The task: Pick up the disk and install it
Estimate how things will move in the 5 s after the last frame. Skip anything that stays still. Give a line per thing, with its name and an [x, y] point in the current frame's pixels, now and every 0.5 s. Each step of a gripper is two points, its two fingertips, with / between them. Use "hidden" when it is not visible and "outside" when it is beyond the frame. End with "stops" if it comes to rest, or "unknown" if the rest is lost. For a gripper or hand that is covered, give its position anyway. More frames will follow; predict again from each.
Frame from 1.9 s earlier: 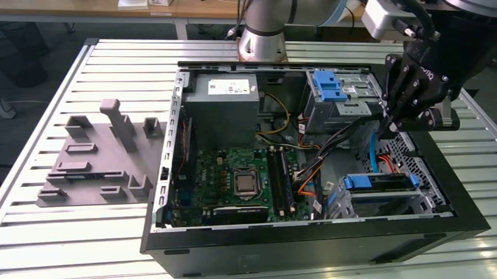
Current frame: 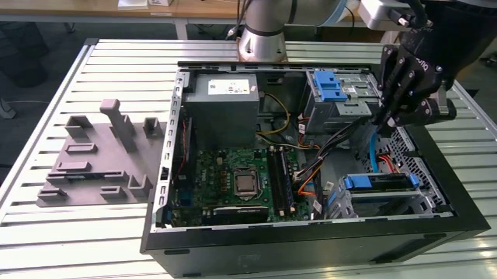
gripper: [380, 126]/[383, 130] [379, 122]/[382, 129] [378, 120]/[382, 127] [379, 121]/[383, 129] [380, 126]/[384, 133] [380, 128]/[383, 136] [378, 131]/[382, 138] [377, 133]/[381, 140] [377, 136]/[379, 139] stops

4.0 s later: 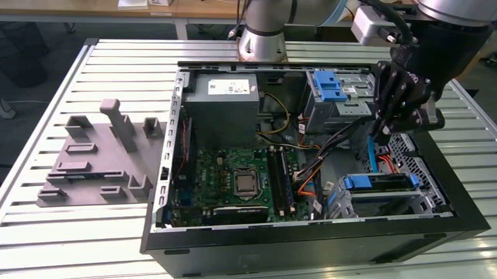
gripper: [377, 136]/[379, 139] [377, 138]/[378, 140] [376, 138]/[378, 141] [376, 140]/[378, 143] [377, 144]/[378, 147] [377, 148]/[379, 151] [378, 148]/[379, 151] [378, 151]/[380, 154] [378, 156]/[380, 159] [378, 162]/[379, 166] [379, 167]/[380, 170]

